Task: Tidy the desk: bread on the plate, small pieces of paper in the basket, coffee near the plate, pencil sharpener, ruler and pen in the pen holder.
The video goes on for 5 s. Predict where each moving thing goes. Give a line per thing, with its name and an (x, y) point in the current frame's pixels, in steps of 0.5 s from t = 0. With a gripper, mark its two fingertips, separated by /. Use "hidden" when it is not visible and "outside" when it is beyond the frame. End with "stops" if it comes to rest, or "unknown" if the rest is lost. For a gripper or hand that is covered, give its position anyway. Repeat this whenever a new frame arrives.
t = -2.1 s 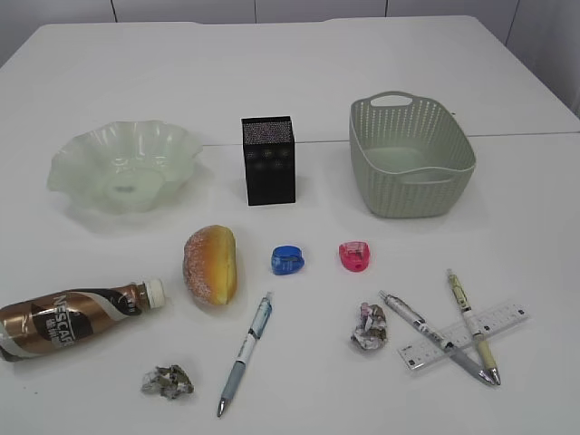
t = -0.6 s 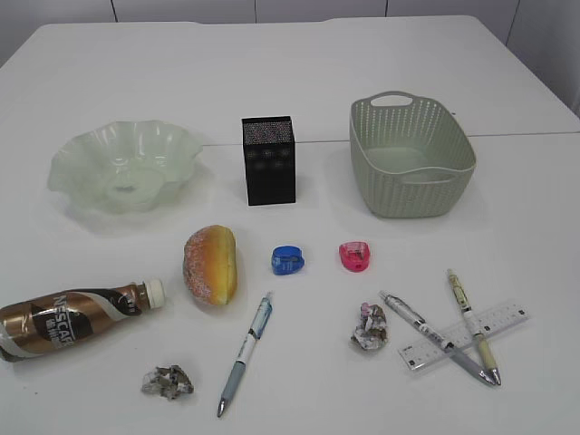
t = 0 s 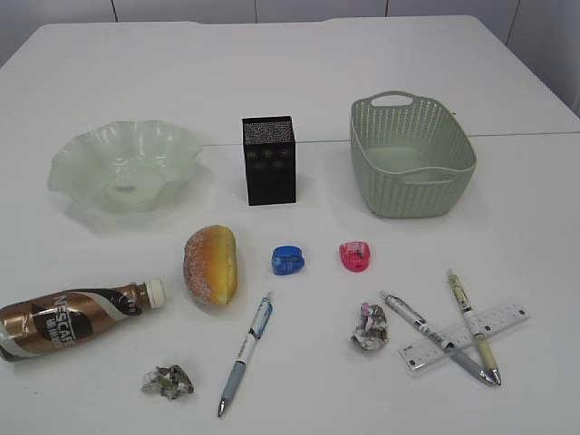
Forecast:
bread roll: (210, 265) (210, 265) (210, 265) (210, 265) (210, 265) (210, 265) (210, 265) (210, 264) (196, 242) (159, 197) (121, 152)
robot's left gripper: outside outside outside (109, 172)/(167, 165) (172, 214)/(226, 210) (182, 236)/(233, 235) (187, 265)/(237, 265) (199, 268)/(220, 268) (199, 237)/(217, 237) (144, 166)/(164, 165) (98, 133)/(117, 130)

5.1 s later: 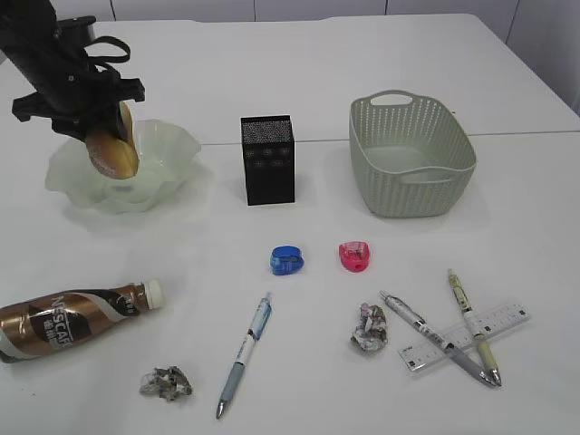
bread roll: (112, 141) (118, 143) (123, 145) (120, 141) (116, 149) (117, 167) stops
robot's left gripper: (105, 141)/(125, 137) (120, 137)/(140, 133) (107, 144)/(148, 138) (100, 137)/(142, 134) (99, 138)/(144, 134) (89, 124)/(138, 121) (84, 85)/(130, 77) outside outside outside outside
robot's right gripper: outside outside outside outside outside outside (548, 242)/outside (426, 278)/(490, 289) (379, 253)/(439, 256) (365, 293)/(421, 286) (348, 316)/(401, 307)

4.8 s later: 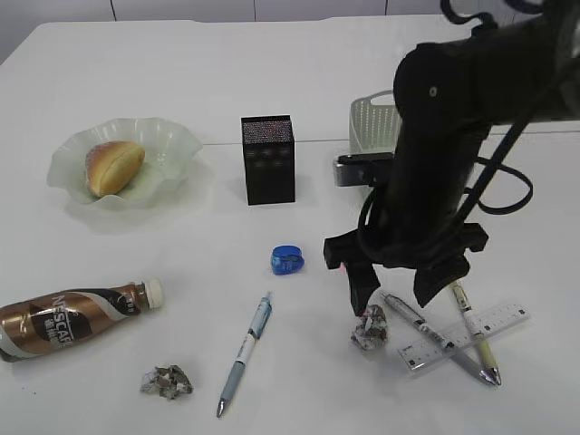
crumpled pinkish paper ball: (370, 327) (370, 327) (370, 327) (370, 327) (370, 327) (370, 327) (369, 332) (367, 339) (361, 335) (312, 211) (373, 97)
robot's right gripper: (359, 309)/(413, 301) (345, 320)/(397, 311) (339, 319)/(387, 308) (339, 326)/(387, 314) (339, 331)/(386, 319) (333, 331)/(380, 320) (334, 334)/(381, 323) (351, 331)/(365, 327) (360, 325)/(360, 325) (311, 196)/(311, 196) (380, 79)/(380, 79)

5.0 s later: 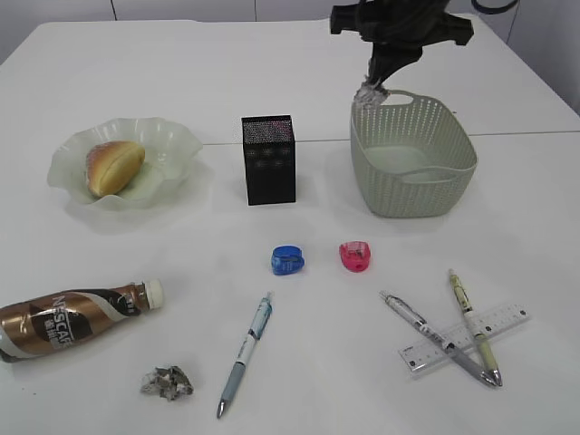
crumpled pinkish paper ball: (371, 94) (398, 124) hidden hidden hidden hidden hidden hidden hidden hidden hidden
robot's right gripper: (374, 79)/(374, 79) (407, 114)/(408, 114) (394, 114)/(434, 111) (384, 122)/(423, 120) (329, 135)/(368, 129) (168, 241)/(213, 212) (121, 348)/(168, 311) (151, 385)/(190, 347) (142, 389)/(181, 353) (142, 384)/(176, 352) (150, 394)/(182, 364)

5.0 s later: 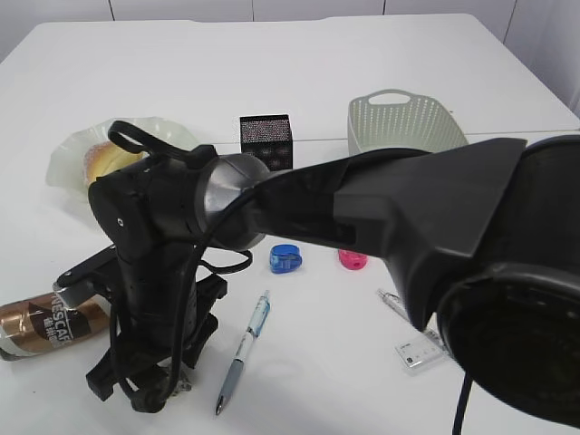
crumpled grey paper ball: (167, 382) (169, 383) (130, 317) (231, 181) (413, 96) (419, 106) (411, 115) hidden hidden hidden hidden
robot's left gripper: outside outside outside outside outside outside outside outside outside outside/(13, 177) (64, 220)/(91, 250)
robot's right gripper: (150, 394)/(182, 364) (170, 384)/(172, 382) (132, 313)/(133, 312) (235, 171)/(235, 170) (426, 89)/(427, 89) (425, 103)/(426, 103) (398, 109)/(435, 107) (393, 107)/(434, 106) (408, 70)/(453, 71) (434, 95)/(485, 98) (435, 67)/(488, 74)

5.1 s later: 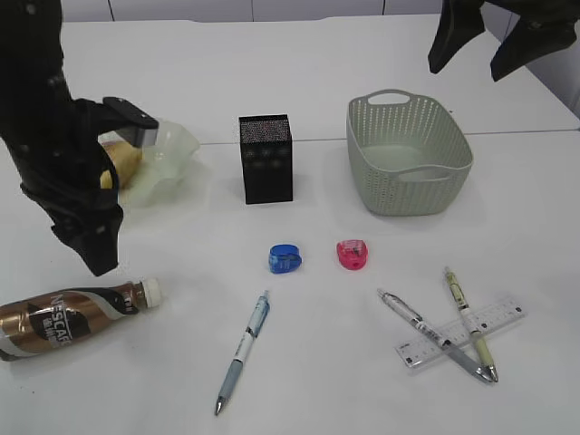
brown Nescafe coffee bottle: (77, 319) (77, 319) (77, 319) (77, 320) (75, 327) (77, 325) (83, 284) (61, 227) (62, 184) (77, 199) (79, 191)
robot's left gripper: (73, 236)/(99, 266) (90, 275)/(112, 306) (99, 295)/(116, 326) (107, 304)/(121, 330) (105, 308)/(118, 321) (105, 318)/(124, 325) (122, 261)/(142, 265) (63, 188)/(86, 189) (52, 149)/(75, 148) (64, 169)/(86, 168) (68, 156)/(89, 155)
robot's right gripper: (436, 65)/(489, 72) (436, 66)/(489, 72) (437, 66)/(490, 72) (443, 67)/(496, 71) (445, 67)/(498, 71) (446, 67)/(499, 71) (452, 67)/(506, 69) (458, 68)/(512, 68) stops

